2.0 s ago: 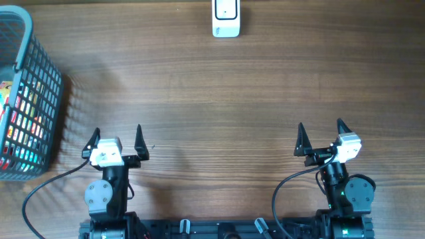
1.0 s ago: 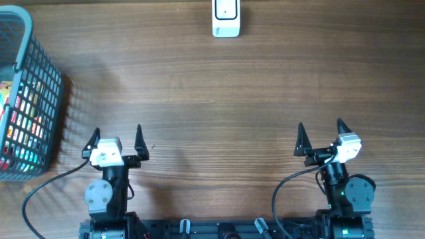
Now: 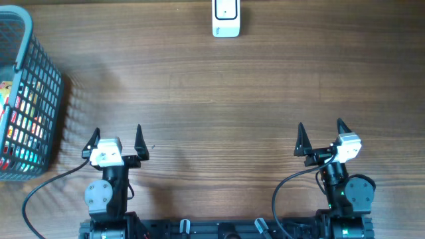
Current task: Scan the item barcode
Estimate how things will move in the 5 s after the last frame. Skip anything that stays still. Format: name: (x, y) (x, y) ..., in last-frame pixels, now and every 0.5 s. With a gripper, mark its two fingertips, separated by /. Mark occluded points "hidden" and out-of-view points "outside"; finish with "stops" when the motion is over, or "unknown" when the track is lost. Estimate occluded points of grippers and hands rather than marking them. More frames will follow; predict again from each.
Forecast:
yellow snack bag: (16, 112) (16, 112) (16, 112) (16, 112) (16, 112) (16, 112) (16, 112) (16, 111) (16, 109) (13, 102) (3, 82)
robot's left gripper: (100, 129)/(137, 126) (100, 129)/(137, 126) (157, 130)/(184, 163) (104, 85)/(147, 108) (11, 43)/(60, 21) outside outside outside/(13, 107) (6, 150)/(19, 121) (18, 133)/(20, 126) (8, 112)/(8, 112)

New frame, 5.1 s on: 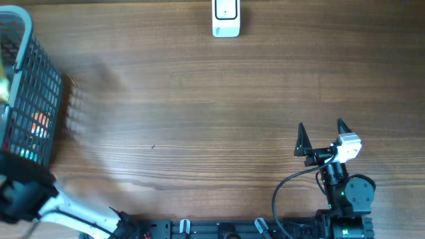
yellow snack bag: (1, 78) (7, 44) (118, 72) (207, 95) stops
robot's left gripper: outside (2, 56)/(2, 56) (168, 81)/(168, 81) (178, 116)/(207, 108) (54, 59)/(87, 32) outside outside outside/(19, 132) outside/(12, 127) (1, 141)/(1, 140) outside

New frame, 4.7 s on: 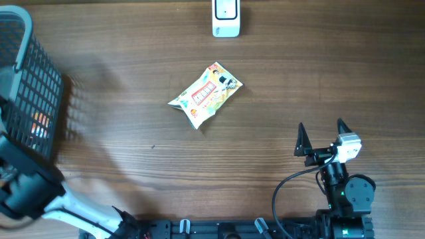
red Hacks candy bag: hidden (52, 41) (130, 85) (165, 106) stops
small orange packet: (40, 123) (40, 123) (40, 123) hidden (40, 123) (40, 123) (40, 123) (40, 123) (26, 106) (29, 71) (101, 60)
robot's left gripper: outside (10, 49)/(10, 49) (168, 87)/(168, 87) (153, 97)/(177, 91) outside outside (24, 140)/(35, 109) (39, 142)/(48, 112) (42, 118)/(42, 118) outside (105, 68)/(106, 68)

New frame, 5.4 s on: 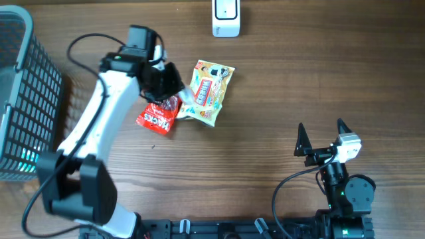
small orange packet: (186, 95) (251, 99) stops
small teal packet: (28, 158) (28, 158) (28, 158) (28, 158) (28, 158) (28, 158) (54, 124) (81, 89) (123, 69) (216, 98) (254, 102)
robot's left gripper: (177, 91)/(184, 87) (147, 73)/(164, 61) outside outside (14, 167)/(21, 134) (29, 172)/(35, 143) (20, 147)/(20, 146) outside (127, 70)/(127, 70) (183, 93)/(189, 90) (121, 74)/(147, 52)

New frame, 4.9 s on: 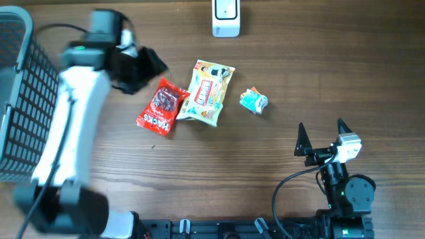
robot's left gripper: (149, 82)/(166, 68) (64, 101)/(91, 72) (74, 127)/(101, 96) stops
robot's right gripper: (302, 124)/(337, 120) (302, 124)/(338, 120) (302, 124)/(338, 120) (287, 132)/(299, 128) (317, 137)/(308, 122) (275, 95)/(303, 89) (235, 95)/(266, 89) (238, 112)/(267, 106) (258, 88)/(258, 88) (255, 96)/(256, 96) (264, 103)/(264, 103)

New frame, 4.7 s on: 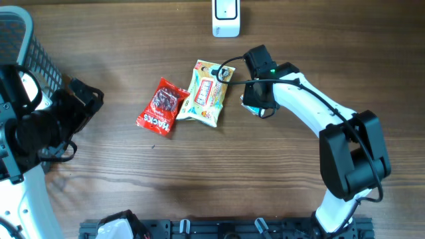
small teal packet: (254, 104) (257, 106) hidden hidden hidden hidden (216, 129) (232, 126) (240, 124) stops
robot's right gripper: (257, 101)/(258, 101) (258, 89)/(266, 89) (232, 119)/(260, 106) (247, 113)/(271, 105) (250, 109)/(270, 104) (262, 111)/(264, 111) (221, 121)/(223, 120) (229, 132)/(241, 134) (248, 137)/(274, 138) (239, 122)/(258, 121) (244, 127)/(246, 128)

